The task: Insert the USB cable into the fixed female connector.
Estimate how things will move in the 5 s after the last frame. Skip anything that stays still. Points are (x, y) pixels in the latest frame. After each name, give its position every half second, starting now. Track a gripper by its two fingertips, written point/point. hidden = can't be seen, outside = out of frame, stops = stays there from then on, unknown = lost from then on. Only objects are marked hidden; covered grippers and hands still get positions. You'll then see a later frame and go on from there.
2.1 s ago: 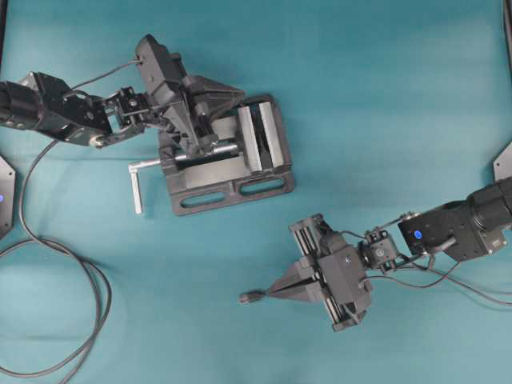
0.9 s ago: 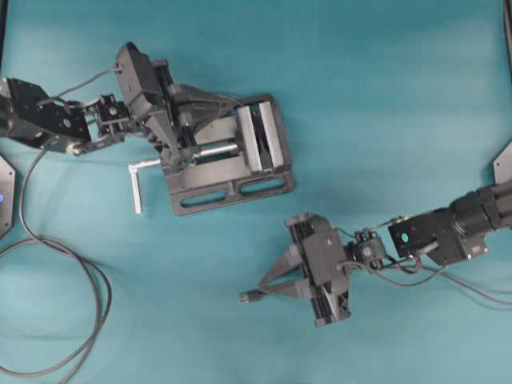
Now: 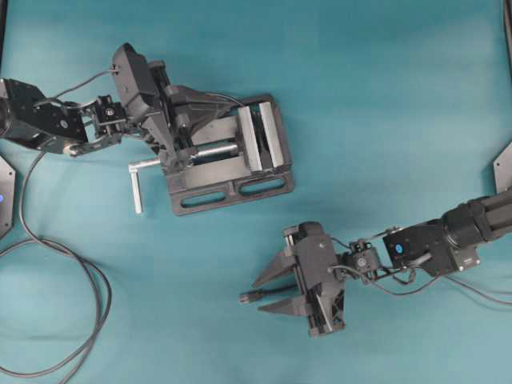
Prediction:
black USB cable plug: (252, 297) (252, 297) (252, 297) (252, 297) (250, 298) (250, 289) (252, 271) (258, 241) (258, 223) (260, 213) (267, 208)
robot's left gripper: (228, 101)/(229, 102) (228, 101)/(229, 102) (228, 102)/(229, 103) (229, 103)/(229, 104) (230, 108)/(230, 109) (229, 115)/(229, 116) (225, 117)/(226, 118) (221, 119)/(221, 120) (196, 119)/(196, 120) (191, 135)/(191, 136) (184, 137)/(184, 138)
robot's right gripper: (260, 313)/(252, 282) (253, 317)/(246, 288) (258, 310)/(253, 290) (258, 309)/(253, 289) (254, 304)/(250, 289) (249, 293)/(247, 278) (250, 275)/(251, 260) (260, 239)/(266, 225) (256, 224)/(267, 214) (256, 214)/(270, 207) (265, 208)/(280, 203)

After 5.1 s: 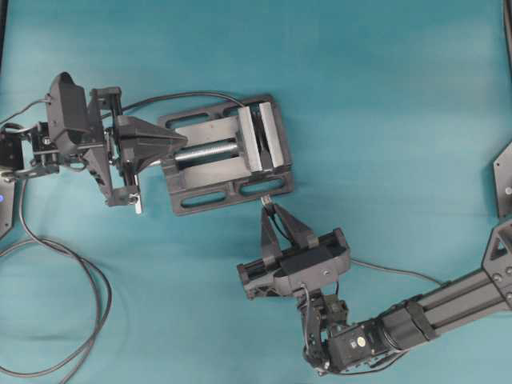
black USB cable plug: (269, 207) (271, 207) (271, 204) (271, 195) (270, 184) (269, 177) (268, 175) (268, 172) stops
robot's left gripper: (184, 137)/(184, 138) (184, 137)/(184, 138) (184, 137)/(184, 138) (184, 141)/(184, 142) (184, 142)/(184, 143) (182, 143)/(182, 144) (182, 144)/(182, 144) (182, 144)/(182, 145) (178, 146)/(178, 146) (168, 144)/(168, 145) (168, 145)/(168, 146)
robot's right gripper: (264, 209)/(279, 204) (266, 210)/(281, 205) (266, 206)/(281, 201) (266, 190)/(281, 186) (266, 186)/(281, 183) (266, 180)/(281, 177) (266, 178)/(281, 175) (266, 172)/(281, 170) (263, 166)/(278, 164) stops

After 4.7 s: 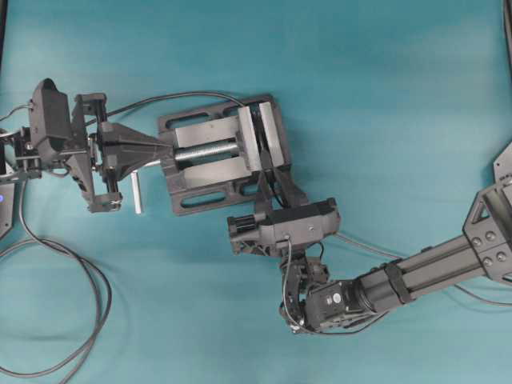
robot's left gripper: (168, 145)/(168, 146) (168, 145)/(168, 146) (168, 145)/(168, 146) (168, 145)/(168, 146) (168, 145)/(168, 146) (168, 145)/(168, 146) (168, 145)/(168, 146) (167, 144)/(167, 145) (167, 144)/(167, 145) (161, 148)/(161, 149) (166, 177)/(166, 178)
robot's right gripper: (260, 166)/(275, 163) (260, 167)/(275, 164) (260, 168)/(275, 165) (254, 171)/(279, 165) (254, 173)/(288, 167) (252, 206)/(287, 197) (257, 223)/(291, 209) (279, 219)/(311, 200) (293, 224)/(320, 199) (326, 221)/(346, 191) (396, 189)/(405, 156)

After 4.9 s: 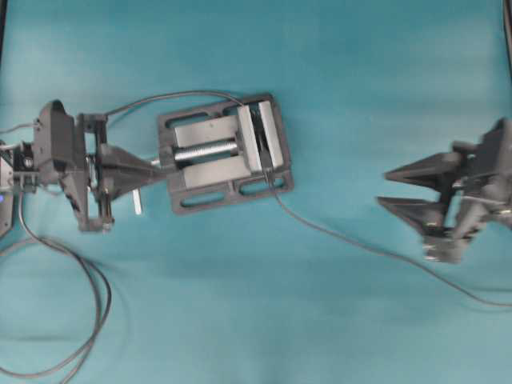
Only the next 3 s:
robot's left gripper: (164, 174)/(164, 175) (178, 179)/(178, 180) (186, 197)/(186, 198) (187, 201)/(187, 202) (186, 204)/(186, 205) (138, 222)/(138, 223) (60, 214)/(59, 215)
robot's right gripper: (382, 196)/(394, 163) (425, 144)/(434, 107) (420, 138)/(430, 107) (419, 169)/(423, 134) (420, 186)/(420, 150) (419, 183)/(419, 148) (424, 187)/(423, 149)

